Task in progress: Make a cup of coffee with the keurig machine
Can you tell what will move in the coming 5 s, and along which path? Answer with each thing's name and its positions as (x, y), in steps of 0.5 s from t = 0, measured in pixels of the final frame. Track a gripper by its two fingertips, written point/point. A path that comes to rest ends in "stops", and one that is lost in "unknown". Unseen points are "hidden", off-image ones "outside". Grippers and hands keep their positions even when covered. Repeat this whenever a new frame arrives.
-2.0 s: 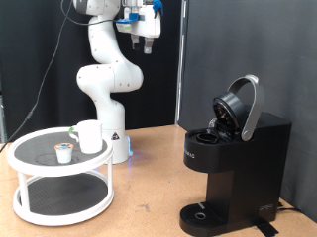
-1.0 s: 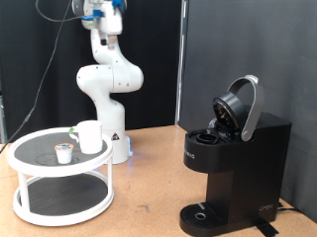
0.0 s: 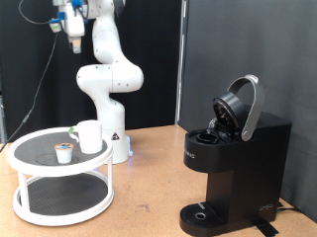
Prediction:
gripper: (73, 49)/(76, 52) (53, 45)/(53, 47) (47, 44)/(46, 48) (48, 52)/(52, 55) (47, 74)/(55, 79) (45, 79)/(59, 83) (46, 88)/(65, 93) (51, 101)/(71, 107) (49, 108)/(74, 110) (52, 117)/(78, 119) (51, 125)/(77, 128)

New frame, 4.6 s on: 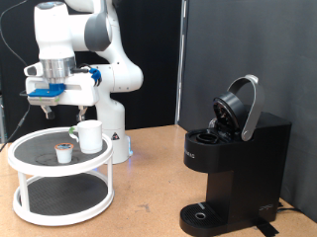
white coffee pod with orange rim: (64, 153) (64, 153) (64, 153) (64, 153) (64, 153) (64, 153) (64, 153) (63, 153) (60, 149) (59, 145) (63, 140)
gripper: (53, 119)/(79, 121) (50, 127)/(76, 130) (48, 133)/(72, 137) (47, 139)/(72, 143) (48, 143)/(73, 147) (50, 147)/(75, 152) (52, 149)/(75, 152) (56, 149)/(70, 151) (54, 145)/(68, 147) (51, 140)/(65, 142) (57, 137)/(71, 137)

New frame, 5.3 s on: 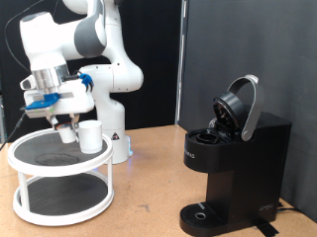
white coffee pod with orange rim: (66, 133) (73, 119) (81, 109) (98, 101) (120, 95) (140, 91) (154, 89) (168, 86) (178, 81) (186, 77) (187, 80)
gripper: (60, 129)/(73, 129) (64, 116)/(76, 113) (76, 105)/(87, 101) (84, 102)/(95, 98) (118, 92)/(128, 86) (130, 90)/(140, 83) (150, 79)/(156, 73) (166, 84)/(174, 78) (171, 80)/(178, 77) (179, 74)/(187, 73) (180, 77)/(189, 75)

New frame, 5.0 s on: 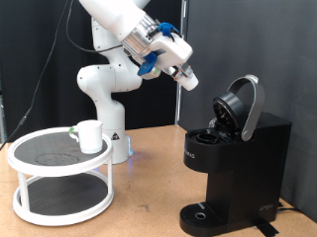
white coffee pod with orange rim: (187, 80) (191, 95) (194, 111) (198, 118) (201, 125) (203, 129) (205, 132) stops
gripper: (180, 77)/(189, 75) (182, 90)/(191, 91) (188, 106)/(197, 108) (192, 114)/(201, 116) (195, 120)/(205, 124) (197, 126)/(206, 130) (198, 128)/(208, 132) (196, 129)/(210, 136) (196, 123)/(213, 130) (194, 114)/(211, 120) (192, 123)/(209, 131)

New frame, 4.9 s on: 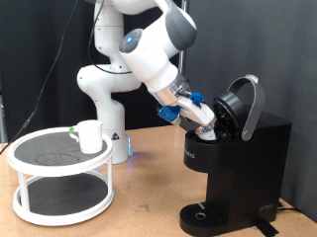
gripper: (192, 120)/(208, 128) (195, 124)/(212, 133) (198, 118)/(216, 126) (197, 116)/(215, 124) (193, 117)/(208, 122) (193, 108)/(207, 110) (186, 80)/(196, 80) (180, 66)/(191, 63) (193, 51)/(208, 47) (218, 43)/(236, 39) (231, 42)/(251, 40)

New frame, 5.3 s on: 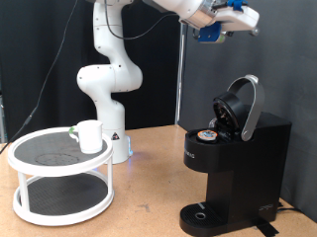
black Keurig lid with silver handle: (237, 108) (237, 108) (237, 108) (237, 108) (237, 108) (237, 108) (237, 108) (237, 108) (236, 108) (231, 109) (228, 110)
gripper: (233, 34)/(254, 34) (250, 39)/(273, 38) (262, 48)/(286, 48) (267, 55)/(292, 56) (270, 58)/(283, 59) (271, 66)/(272, 67) (266, 74)/(266, 74) (259, 80)/(259, 80) (252, 79)/(252, 80) (248, 78)/(249, 78) (235, 79)/(235, 79)

